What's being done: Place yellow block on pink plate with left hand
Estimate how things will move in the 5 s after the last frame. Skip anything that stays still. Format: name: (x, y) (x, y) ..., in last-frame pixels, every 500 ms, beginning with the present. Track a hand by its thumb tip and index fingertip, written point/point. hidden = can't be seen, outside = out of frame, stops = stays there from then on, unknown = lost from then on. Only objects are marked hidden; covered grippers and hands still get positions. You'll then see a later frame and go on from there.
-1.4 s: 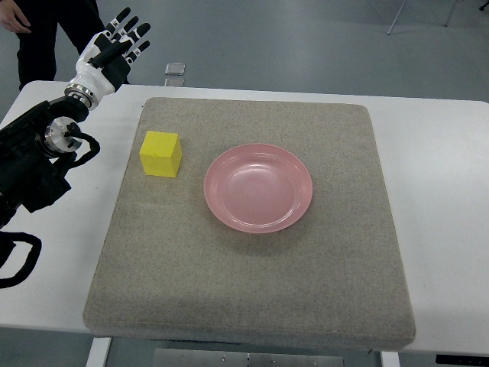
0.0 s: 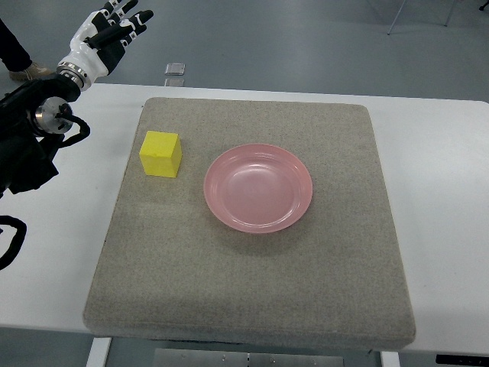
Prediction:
yellow block: (160, 154) (160, 154) (160, 154) (160, 154) (159, 155) (156, 157) (156, 154) (163, 138) (195, 132) (227, 161) (231, 178)
white and black robot hand: (151, 13)/(127, 0) (174, 58)/(169, 21) (180, 100)/(198, 51) (162, 134)/(199, 93) (150, 154)/(187, 122) (148, 161)/(180, 136) (148, 163)/(175, 142) (156, 147)/(182, 125) (187, 142)/(216, 119) (217, 172)/(253, 151) (220, 189)/(255, 169)

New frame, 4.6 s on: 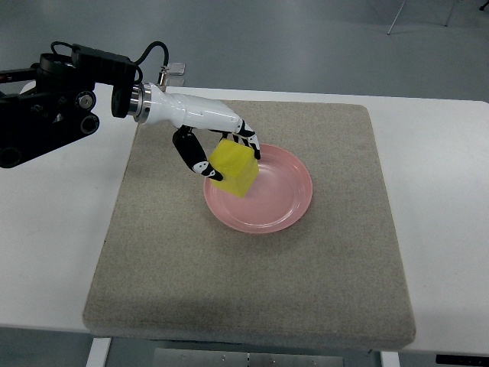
yellow block: (233, 167) (231, 180) (233, 183) (236, 185) stops
white and black robot hand: (222, 179)/(259, 158) (220, 191)/(254, 171) (216, 193)/(259, 167) (213, 195)/(263, 162) (205, 183)/(258, 144) (170, 145)/(209, 98) (164, 111)/(175, 54) (164, 78)/(154, 32) (157, 44)/(133, 16) (147, 24)/(124, 6) (153, 21)/(133, 5)

